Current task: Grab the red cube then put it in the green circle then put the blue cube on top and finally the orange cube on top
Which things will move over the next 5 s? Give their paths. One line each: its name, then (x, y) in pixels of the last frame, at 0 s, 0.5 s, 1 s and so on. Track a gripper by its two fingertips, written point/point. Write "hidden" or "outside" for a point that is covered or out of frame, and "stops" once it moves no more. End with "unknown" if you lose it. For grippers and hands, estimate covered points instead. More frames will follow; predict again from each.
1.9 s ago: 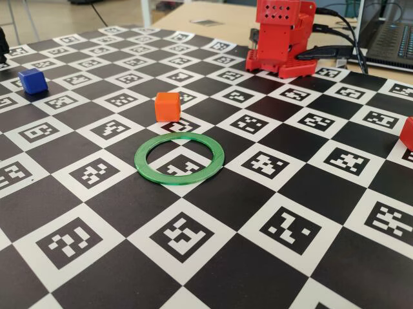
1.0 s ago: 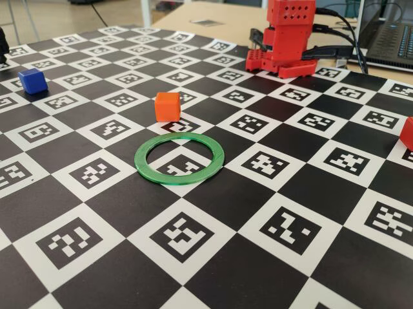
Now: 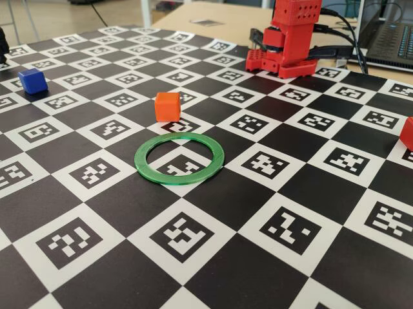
red robot gripper: outside outside outside outside outside outside (412, 129)/(411, 119) (412, 136)/(408, 124) (412, 140)/(406, 127) stops

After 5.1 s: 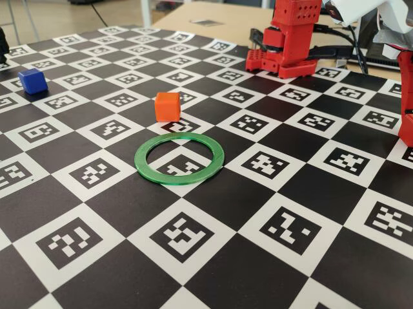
red cube: (412, 131) (411, 110) (396, 87) (325, 64) (253, 40) (204, 56) (179, 95) (183, 118) (178, 132) (182, 139) (183, 143)
red robot gripper: (412, 140)/(405, 126) (412, 118)/(404, 103) (397, 96)/(390, 80) (317, 75)/(325, 57) (237, 54)/(260, 34) (185, 72)/(215, 50) (159, 112)/(191, 90) (162, 136)/(193, 113) (159, 150)/(188, 128) (164, 155)/(192, 134) (165, 159)/(192, 137)

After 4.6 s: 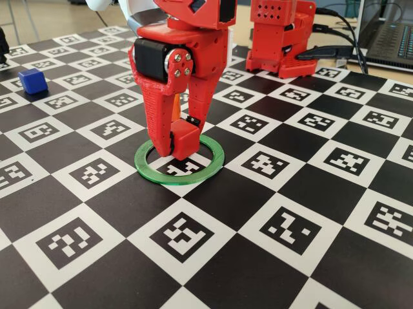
red robot gripper: (165, 156)/(192, 135) (165, 160)/(192, 138) (157, 163)/(193, 138) (150, 166)/(193, 139) (140, 160)/(191, 133) (124, 117)/(180, 101) (108, 74)/(168, 69) (81, 29)/(144, 31) (48, 10)/(115, 14) (8, 48)/(80, 41) (0, 55)/(63, 49)

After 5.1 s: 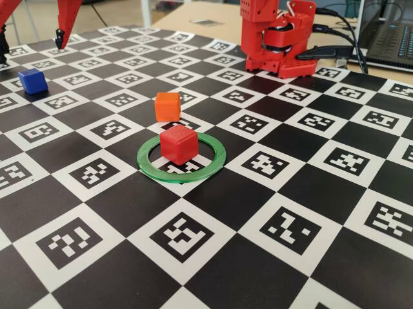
red robot gripper: (0, 55)/(61, 49) (0, 68)/(51, 66) (0, 76)/(51, 75) (0, 80)/(49, 80) (0, 81)/(49, 80) (15, 82)/(50, 80) (18, 81)/(48, 78) (18, 80)/(48, 78) outside outside outside

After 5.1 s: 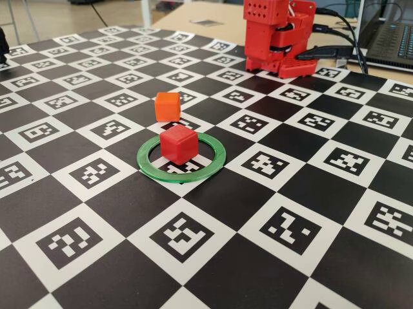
blue cube: hidden hidden (208, 41) (195, 64) (184, 78) (176, 90) (175, 99) (178, 108) (180, 113) (180, 116) (180, 118)
red robot gripper: outside outside (190, 44)/(220, 28) (177, 68)/(207, 52) (164, 81)/(196, 67) (155, 94)/(188, 80) (156, 103)/(188, 89) (160, 112)/(192, 97) (161, 118)/(193, 103) (160, 121)/(192, 106) (160, 123)/(192, 108)

